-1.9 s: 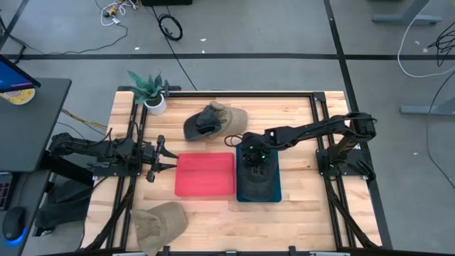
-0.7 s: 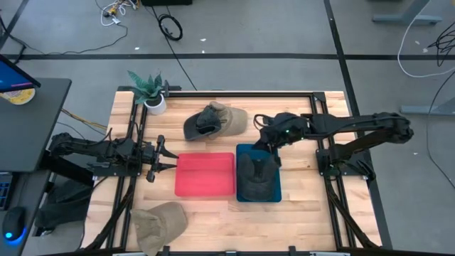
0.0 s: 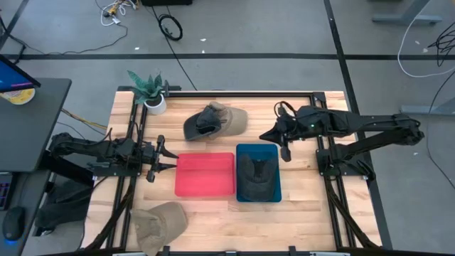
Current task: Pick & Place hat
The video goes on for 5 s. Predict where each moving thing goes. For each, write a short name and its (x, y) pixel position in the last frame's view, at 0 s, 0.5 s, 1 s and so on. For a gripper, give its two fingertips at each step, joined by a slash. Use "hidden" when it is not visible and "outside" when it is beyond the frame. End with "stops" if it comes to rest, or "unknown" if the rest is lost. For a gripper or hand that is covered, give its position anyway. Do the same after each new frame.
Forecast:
robot's left gripper: (179, 158)/(177, 166) (179, 158)/(177, 166) (179, 158)/(177, 166) (179, 158)/(177, 166) (178, 162)/(176, 170) (179, 160)/(177, 168) (179, 160)/(177, 168) (179, 157)/(177, 165) (178, 155)/(176, 163) (175, 157)/(173, 165) (153, 170)/(148, 179)
robot's right gripper: (259, 138)/(259, 138) (268, 149)/(268, 148) (284, 145)/(283, 144) (289, 140)/(289, 139) (295, 139)/(295, 138) (303, 142)/(303, 141) (293, 145)/(293, 145) (286, 150)/(286, 149) (285, 145)/(285, 144) stops

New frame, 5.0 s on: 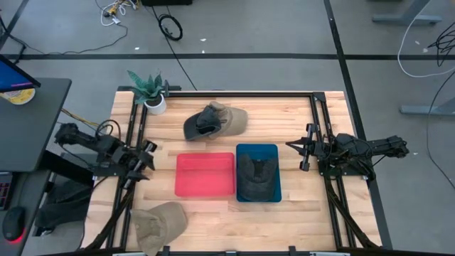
tan cap: (159, 225) (159, 225) (159, 225) (159, 225) (161, 226) (164, 226) (168, 226) (181, 208) (194, 190) (204, 176) (206, 179)
robot's left gripper: (153, 170)/(148, 179) (159, 193)/(154, 202) (179, 228)/(174, 234) (169, 237)/(162, 243) (166, 227)/(160, 233) (167, 222)/(165, 224) (175, 227)/(175, 227) (180, 209)/(180, 209) (198, 185)/(198, 185) (208, 178)/(208, 178) (212, 179)/(212, 179)

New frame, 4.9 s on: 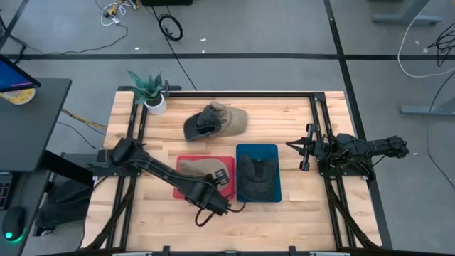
robot's left gripper: (211, 179)/(211, 179) (217, 177)/(217, 177) (217, 177)/(215, 179) (209, 171)/(204, 176) (209, 188)/(204, 195) (208, 189)/(203, 196) (210, 175)/(207, 183) (220, 134)/(222, 142) (235, 116)/(239, 123) (224, 114)/(228, 119) (225, 120)/(229, 125)

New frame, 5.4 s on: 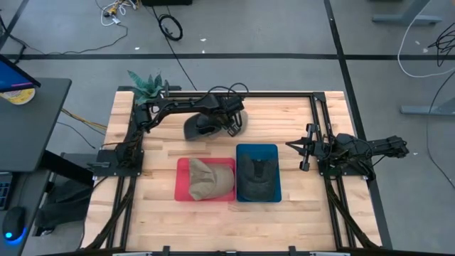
tan cap: (227, 120) (238, 118) (246, 115) (245, 125) (238, 141) (230, 156) (220, 169) (210, 174) (211, 176) stops
dark grey cap: (202, 124) (211, 121) (218, 120) (217, 133) (218, 137) stops
robot's left gripper: (228, 124)/(229, 125) (235, 123)/(235, 123) (246, 117)/(246, 117) (235, 134)/(235, 135) (226, 150)/(226, 150) (225, 166)/(225, 166) (217, 180)/(217, 180) (208, 182)/(208, 182) (212, 186)/(212, 186) (215, 188)/(218, 190) (214, 186)/(220, 191)

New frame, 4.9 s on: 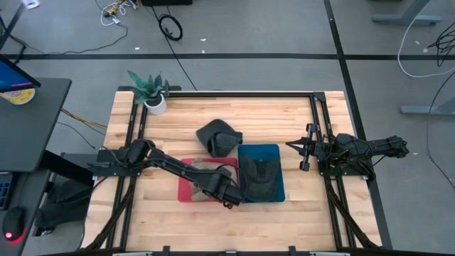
robot's left gripper: (214, 188)/(219, 193) (211, 166)/(217, 170) (200, 168)/(204, 171) (199, 173)/(203, 176) (205, 172)/(210, 176) (215, 160)/(219, 163) (227, 148)/(231, 153) (224, 139)/(230, 146) (226, 143)/(231, 151) (229, 146)/(234, 153) (226, 143)/(230, 149)

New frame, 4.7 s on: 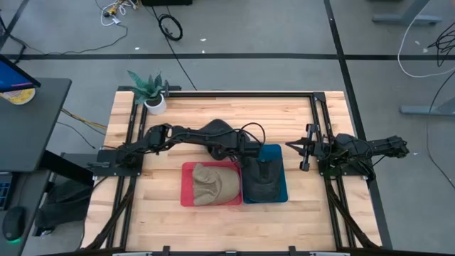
dark grey cap: (220, 139) (218, 139) (218, 137) (220, 133) (222, 128) (225, 131) (229, 134) (229, 136) (228, 135) (232, 135) (234, 134)
robot's left gripper: (228, 145)/(233, 152) (228, 147)/(229, 150) (227, 144)/(227, 144) (226, 129)/(226, 129) (223, 123)/(223, 123) (230, 129)/(230, 129) (230, 131)/(230, 131) (230, 131)/(230, 132) (230, 128)/(230, 128) (230, 127)/(230, 128) (238, 130)/(239, 130)
robot's right gripper: (285, 144)/(286, 143) (285, 144)/(285, 143) (285, 144)/(285, 144) (285, 144)/(285, 144) (285, 144)/(285, 144) (285, 144)/(285, 144) (295, 145)/(295, 145) (322, 137)/(322, 136) (285, 144)/(285, 143) (259, 153)/(259, 142) (241, 152)/(241, 137)

